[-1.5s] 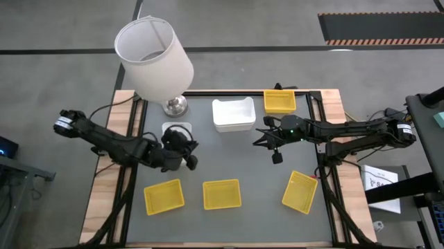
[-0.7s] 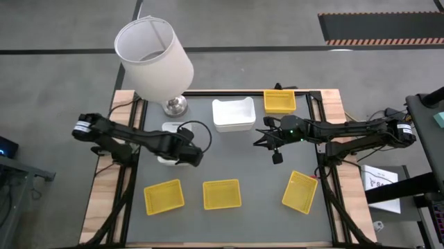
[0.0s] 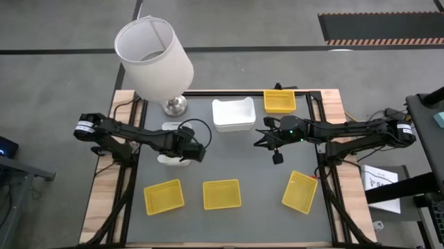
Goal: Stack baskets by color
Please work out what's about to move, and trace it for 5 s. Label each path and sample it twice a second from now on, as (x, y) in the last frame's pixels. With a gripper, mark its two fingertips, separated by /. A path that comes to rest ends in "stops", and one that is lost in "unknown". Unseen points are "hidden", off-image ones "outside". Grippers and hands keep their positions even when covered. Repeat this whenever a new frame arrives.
white plastic basket: (176, 144) (176, 143) (176, 142) (176, 142) (178, 143) (196, 145) (215, 141) (231, 131) (239, 113) (237, 106) (235, 105)
robot's left gripper: (187, 144)/(194, 147) (187, 146)/(194, 148) (189, 147)/(193, 148) (191, 148)/(191, 148) (186, 153)/(186, 153) (193, 162)/(193, 162) (213, 158)/(213, 158) (228, 148)/(228, 148) (238, 129)/(238, 129) (235, 118)/(235, 118) (234, 119)/(234, 119)
robot's right gripper: (253, 145)/(253, 145) (253, 145)/(253, 145) (254, 145)/(254, 145) (254, 145)/(254, 145) (254, 146)/(254, 146) (261, 147)/(261, 147) (266, 147)/(266, 147) (268, 146)/(268, 146) (270, 147)/(270, 146) (275, 146)/(275, 146) (275, 147)/(275, 146)

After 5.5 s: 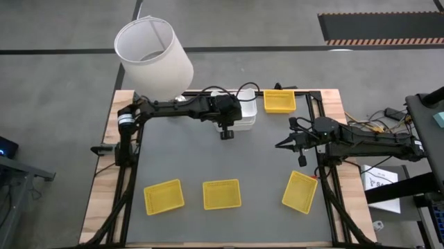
robot's left gripper: (234, 119)/(234, 119) (234, 117)/(234, 120) (235, 126)/(236, 133) (231, 159)/(231, 166) (219, 151)/(218, 158) (206, 142)/(207, 149) (204, 137)/(205, 144) (204, 132)/(206, 139) stops
robot's right gripper: (275, 147)/(275, 146) (275, 147)/(275, 146) (274, 146)/(274, 146) (269, 138)/(269, 138) (254, 110)/(254, 110) (258, 136)/(258, 136) (261, 157)/(261, 157) (267, 170)/(267, 170) (289, 171)/(289, 171) (289, 171)/(289, 170) (276, 175)/(277, 173)

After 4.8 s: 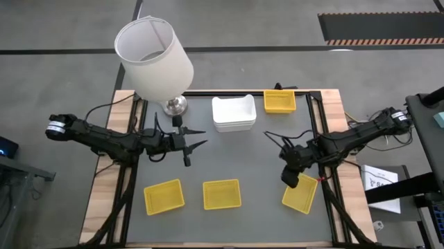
yellow plastic basket: (300, 192) (300, 192) (300, 192) (300, 192) (300, 192) (300, 193) (298, 188) (290, 178) (268, 167) (245, 168) (230, 175)
robot's right gripper: (282, 175)/(283, 173) (265, 179)/(265, 175) (267, 183)/(269, 178) (285, 192)/(291, 189) (287, 193)/(293, 191) (285, 191)/(291, 189) (285, 188)/(287, 187) (282, 186)/(282, 186) (263, 175)/(263, 175) (249, 178)/(249, 178) (236, 188)/(236, 188)

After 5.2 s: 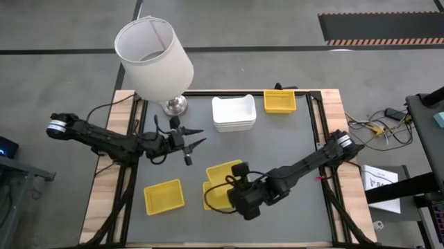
yellow plastic basket: (226, 177) (224, 183) (224, 187) (224, 191) (224, 195) stops
robot's left gripper: (203, 131)/(205, 137) (200, 132)/(202, 139) (199, 140)/(201, 147) (199, 141)/(201, 148) (199, 141)/(201, 148) (199, 143)/(201, 150) (199, 150)/(199, 158) (198, 153)/(199, 160) (205, 159)/(206, 166) (220, 173)/(220, 179) (222, 173)/(223, 180)
robot's right gripper: (233, 190)/(232, 190) (226, 195)/(226, 195) (227, 200)/(227, 200) (227, 203)/(227, 203) (227, 207)/(227, 205) (228, 210)/(227, 204) (232, 206)/(230, 201) (230, 204)/(229, 201) (232, 186)/(231, 183) (245, 184)/(244, 182) (254, 180)/(253, 177)

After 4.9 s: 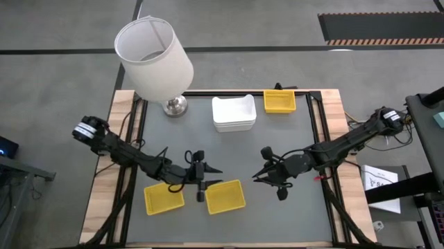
yellow plastic basket: (280, 100) (280, 100) (280, 100) (280, 100) (280, 100) (280, 100) (280, 100) (280, 100) (280, 100) (282, 100) (286, 110)
yellow plastic basket: (280, 102) (280, 102) (280, 102) (280, 102) (280, 102) (280, 102) (280, 102) (280, 102) (280, 102) (282, 102) (286, 113)
robot's left gripper: (222, 173)/(223, 180) (223, 176)/(223, 182) (192, 200)/(193, 206) (183, 203)/(185, 209) (203, 197)/(204, 204) (204, 187)/(204, 194) (201, 181)/(201, 188) (199, 176)/(199, 183) stops
robot's right gripper: (253, 180)/(252, 178) (257, 178)/(256, 176) (258, 178)/(258, 176) (259, 178)/(258, 176) (263, 152)/(264, 149) (267, 120)/(267, 120) (272, 109)/(273, 107) (267, 109)/(267, 105) (267, 107)/(267, 106) (268, 106)/(268, 105) (272, 109)/(272, 109)

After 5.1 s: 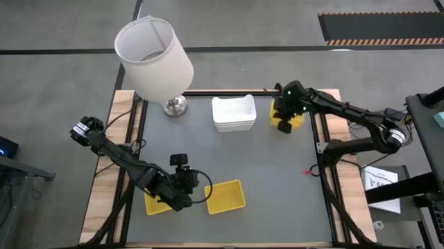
yellow plastic basket: (287, 112) (281, 121) (268, 137) (248, 166) (228, 190) (222, 195) (223, 191) stops
yellow plastic basket: (287, 116) (280, 122) stops
robot's left gripper: (198, 174)/(199, 181) (199, 174)/(199, 180) (199, 172)/(200, 179) (197, 149)/(200, 155) (186, 155)/(188, 160) (185, 159)/(188, 164) (185, 160)/(188, 165) (185, 160)/(188, 166) (186, 161)/(189, 167) (188, 163)/(191, 169) (198, 176)/(200, 183)
robot's right gripper: (273, 115)/(273, 115) (271, 121)/(271, 121) (261, 142)/(261, 142) (240, 180)/(240, 180) (219, 209)/(219, 209) (213, 213)/(213, 213) (213, 207)/(213, 207) (213, 208)/(213, 205) (223, 204)/(222, 200) (235, 193)/(235, 192) (251, 175)/(251, 174)

